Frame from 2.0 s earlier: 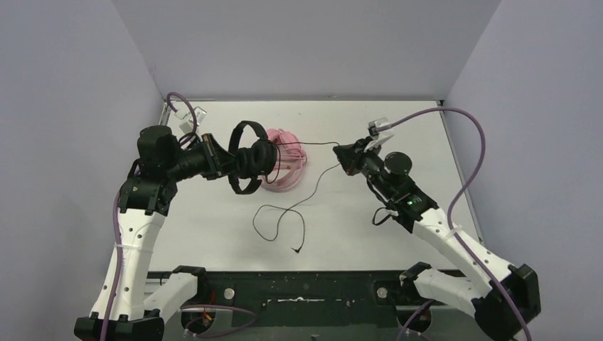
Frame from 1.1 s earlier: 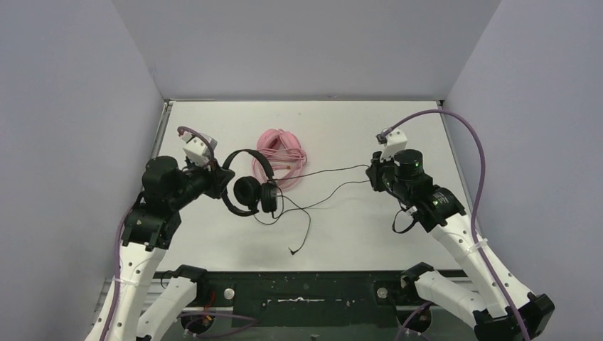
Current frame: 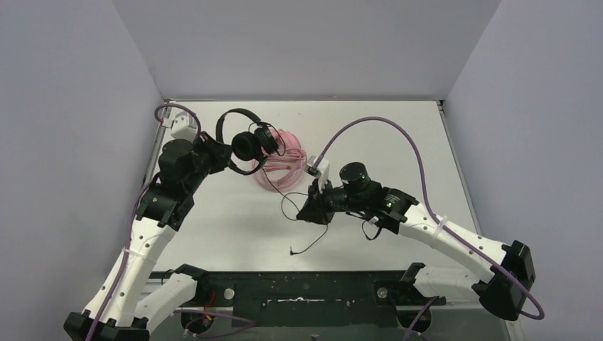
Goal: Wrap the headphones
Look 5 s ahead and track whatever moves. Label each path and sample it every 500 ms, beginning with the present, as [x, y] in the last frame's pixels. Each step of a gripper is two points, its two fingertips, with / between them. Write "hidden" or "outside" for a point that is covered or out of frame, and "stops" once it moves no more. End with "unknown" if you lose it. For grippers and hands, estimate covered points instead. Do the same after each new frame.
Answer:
black wired headphones: [247, 141] [250, 159] [253, 168] [230, 141] [229, 135] [244, 163] [262, 176] [258, 169] [257, 169] [264, 162] [277, 149]
robot's left gripper: [230, 147]/[232, 146] [226, 160]/[228, 159] [233, 164]/[235, 164] [206, 139]/[208, 139] [203, 143]/[205, 143] [222, 165]/[224, 165] [237, 169]/[239, 170] [226, 164]/[229, 164] [227, 166]/[229, 166] [232, 167]/[234, 167] [241, 176]/[263, 175]
robot's right gripper: [297, 215]/[298, 213] [321, 179]/[322, 176] [360, 157]/[362, 156] [323, 212]/[323, 210] [315, 231]/[314, 229] [350, 131]/[353, 130] [340, 175]/[366, 167] [277, 173]/[298, 167] [273, 175]/[294, 166] [281, 174]/[286, 172] [296, 158]/[300, 157]

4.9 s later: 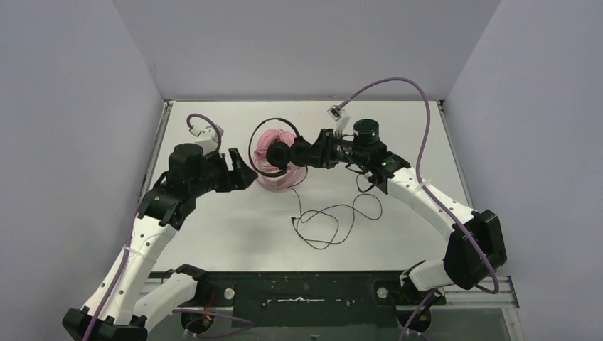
black wired headphones: [278, 149] [273, 152] [277, 155] [276, 150] [270, 152] [274, 158] [276, 162] [278, 163] [276, 163] [275, 164] [279, 172]
robot's left gripper: [237, 175]/[257, 174] [246, 167]/[262, 166] [256, 167]/[260, 167] [253, 161]/[257, 161] [245, 164]/[250, 164] [252, 168]/[257, 168] [251, 170]/[256, 170] [253, 170]/[258, 170] [245, 173]/[250, 172] [247, 171]/[252, 170] [250, 171]/[255, 172]
robot's right gripper: [297, 159]/[301, 158] [293, 161]/[296, 160] [298, 164]/[302, 162] [296, 147]/[306, 144] [288, 152]/[301, 142] [268, 157]/[269, 156] [262, 158]/[264, 156] [262, 155]/[264, 153] [276, 177]/[278, 176] [275, 171]/[296, 158] [293, 151]/[314, 138]

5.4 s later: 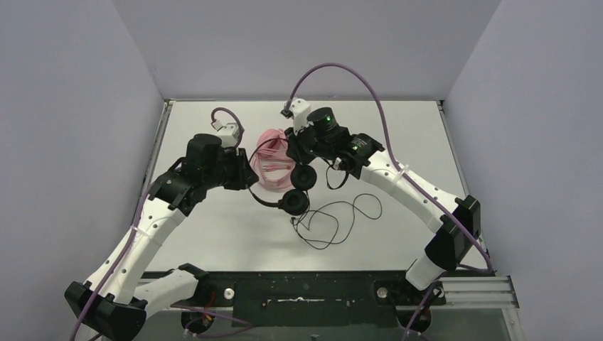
black wired headphones: [282, 176] [284, 181] [281, 179] [275, 177] [271, 177] [271, 175] [272, 177] [272, 179] [272, 179] [268, 177] [263, 173]
robot's left gripper: [254, 177]/[258, 177] [241, 165]/[266, 169] [252, 171]/[254, 172] [242, 168]/[244, 169] [240, 170]/[242, 171] [242, 169]/[244, 170] [240, 172]/[242, 172] [240, 173]/[242, 173] [242, 174]/[243, 175] [236, 172]/[238, 172] [230, 165]/[232, 165]
robot's right gripper: [288, 153]/[291, 150] [292, 157]/[295, 154] [282, 168]/[297, 152] [303, 165]/[328, 155] [286, 166]/[302, 161] [296, 173]/[301, 168] [303, 178]/[322, 152] [312, 212]/[313, 174] [290, 214]/[280, 185] [282, 218]/[281, 209] [280, 214]/[292, 183]

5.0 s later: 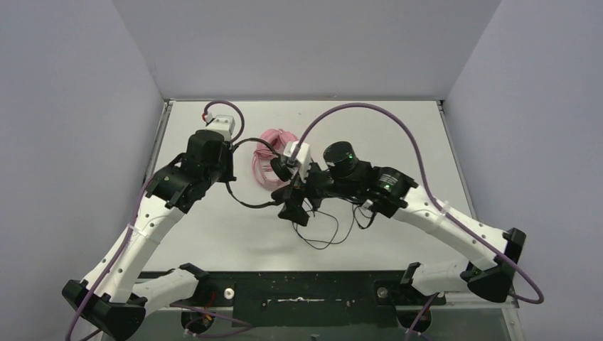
black wired headphones: [263, 173] [261, 165] [257, 158] [252, 152] [253, 149] [261, 156] [268, 155] [267, 137] [244, 107] [222, 96] [225, 98]
robot's left gripper: [230, 165]/[232, 165] [229, 157]/[231, 157] [226, 159]/[228, 159] [223, 150]/[225, 150] [224, 148]/[226, 147] [236, 152]/[238, 152] [257, 159]/[258, 159] [262, 137]/[263, 136] [221, 119]/[223, 118] [201, 114]/[202, 113] [206, 119]/[207, 118]
robot's right gripper: [279, 214]/[291, 183] [324, 196]/[343, 174] [316, 203]/[329, 178] [330, 202]/[347, 182] [318, 214]/[331, 191] [318, 181]/[320, 180] [319, 159]/[321, 158] [285, 173]/[287, 172] [271, 193]/[272, 192] [264, 205]/[265, 203] [246, 213]/[247, 212]

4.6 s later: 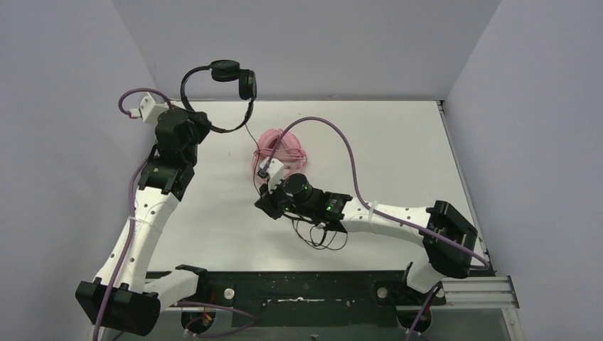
black wired headphones: [220, 94] [226, 100] [234, 111] [238, 108] [241, 104] [232, 103] [221, 101] [230, 111] [251, 133] [268, 160] [275, 184]
robot's left gripper: [202, 114]/[203, 113] [209, 122]/[210, 120] [220, 133]/[221, 131] [234, 130]/[235, 128] [238, 123]/[239, 121] [223, 125]/[224, 123] [198, 109]/[199, 108] [204, 112]/[205, 111] [230, 133]/[232, 133] [247, 149]/[249, 150] [254, 166]/[256, 167]
robot's right gripper: [256, 203]/[258, 201] [243, 220]/[244, 218] [262, 206]/[263, 204] [259, 205]/[260, 203] [247, 219]/[248, 216] [241, 228]/[242, 226] [245, 247]/[246, 246] [304, 203]/[305, 201] [299, 188]/[299, 185] [292, 167]/[293, 165] [317, 146]/[318, 144]

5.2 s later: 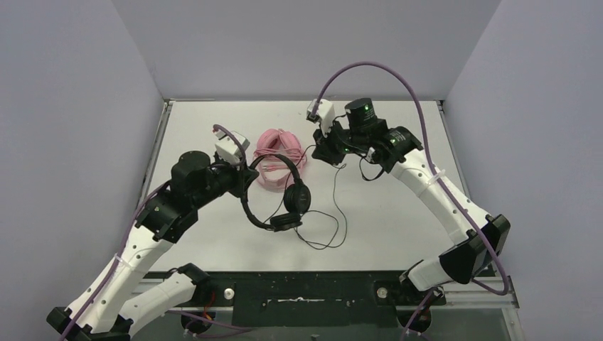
black wired headphones: [277, 193] [282, 182] [278, 156] [267, 137] [251, 107] [234, 86] [223, 88] [238, 117] [262, 162] [270, 179] [271, 186]
robot's left gripper: [257, 171]/[259, 172] [260, 167]/[262, 168] [256, 146]/[258, 146] [244, 129]/[246, 129] [226, 105]/[228, 104] [195, 88]/[197, 87] [185, 90]/[187, 89] [197, 112]/[199, 112] [237, 145]/[239, 146] [241, 157]/[243, 159] [245, 166]/[247, 167]
robot's right gripper: [313, 155]/[314, 153] [305, 155]/[307, 154] [275, 167]/[280, 163] [265, 169]/[275, 157] [270, 180]/[271, 179] [273, 206]/[275, 204] [289, 215]/[290, 213] [276, 219]/[277, 217] [278, 169]/[279, 167] [290, 153]/[291, 151] [298, 150]/[299, 148]

